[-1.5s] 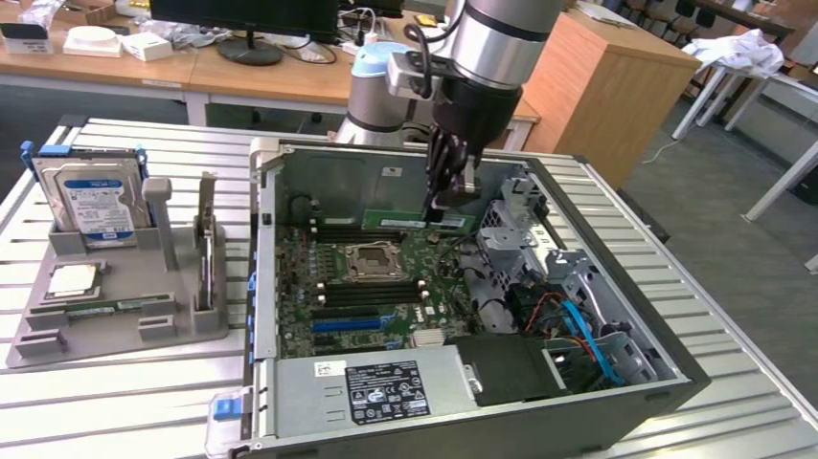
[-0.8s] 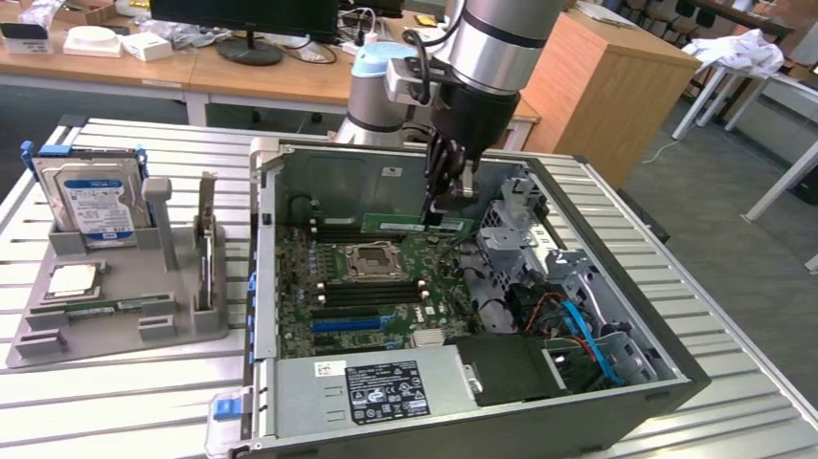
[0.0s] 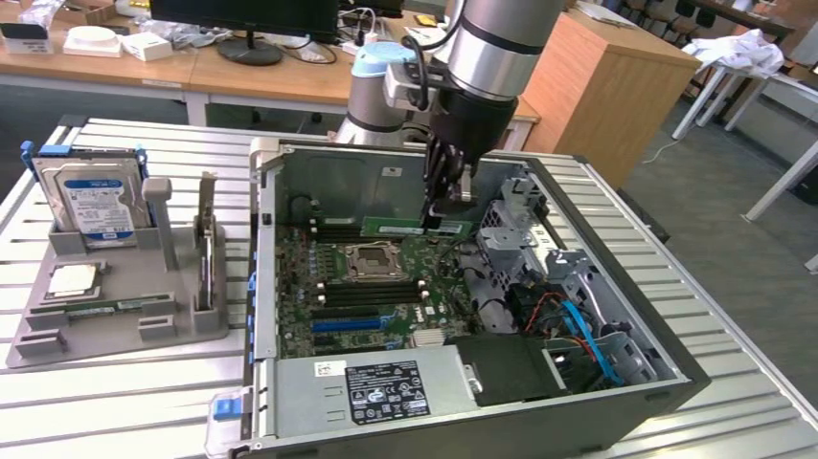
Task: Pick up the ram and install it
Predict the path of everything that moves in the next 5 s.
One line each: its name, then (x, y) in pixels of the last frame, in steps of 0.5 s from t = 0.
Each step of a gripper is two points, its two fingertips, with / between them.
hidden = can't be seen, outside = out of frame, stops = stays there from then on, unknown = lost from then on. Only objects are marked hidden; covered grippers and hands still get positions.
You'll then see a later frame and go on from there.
green RAM stick: (415, 228) (415, 230) (414, 232) (413, 234) (413, 235) (413, 237) (412, 239) (411, 241) (411, 244) stops
gripper: (428, 225)/(428, 226) (427, 227)/(427, 228) (426, 229)/(427, 230) (426, 231)/(426, 232) (425, 233)/(425, 234) (424, 235)/(425, 236) (424, 237)/(424, 238) (423, 239)/(423, 240) stops

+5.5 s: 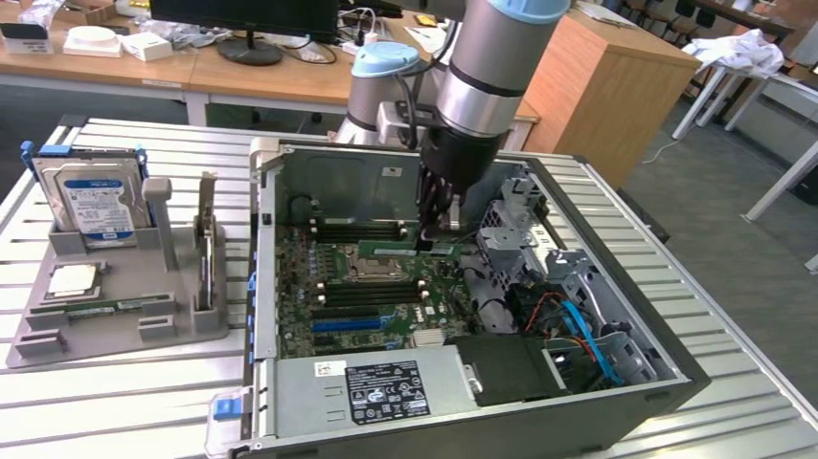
green RAM stick: (410, 250) (409, 252) (409, 254) (409, 256) (408, 258) (408, 259) (407, 261) stops
gripper: (420, 247)/(421, 248) (420, 249)/(420, 250) (419, 251)/(419, 252) (418, 253)/(418, 254) (418, 255)/(418, 256) (417, 257)/(417, 258) (416, 259)/(416, 260) stops

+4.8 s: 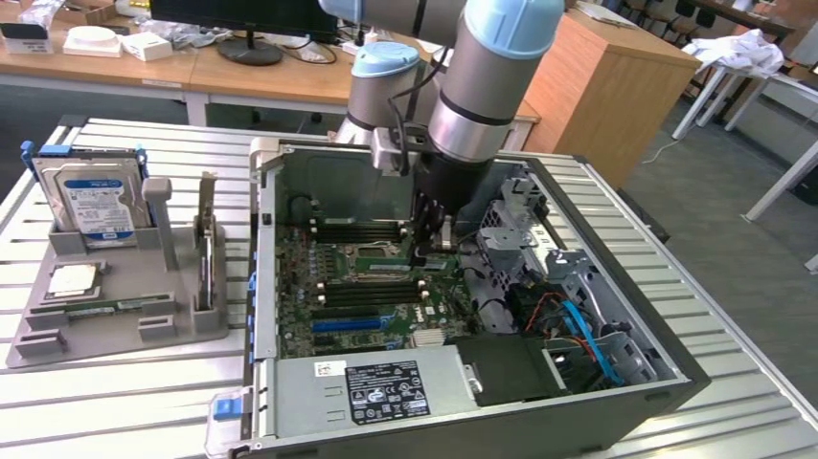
green RAM stick: (405, 265) (405, 267) (405, 269) (403, 271) (400, 273) (396, 275) (392, 278) (389, 280) (385, 281) (382, 282) (379, 283)
gripper: (415, 262)/(415, 263) (414, 264)/(414, 265) (414, 265)/(414, 266) (414, 268)/(414, 269) (412, 271)/(413, 272) (411, 272)/(411, 274) (405, 274)/(405, 275) (399, 276)/(399, 277) (395, 277)/(395, 278) stops

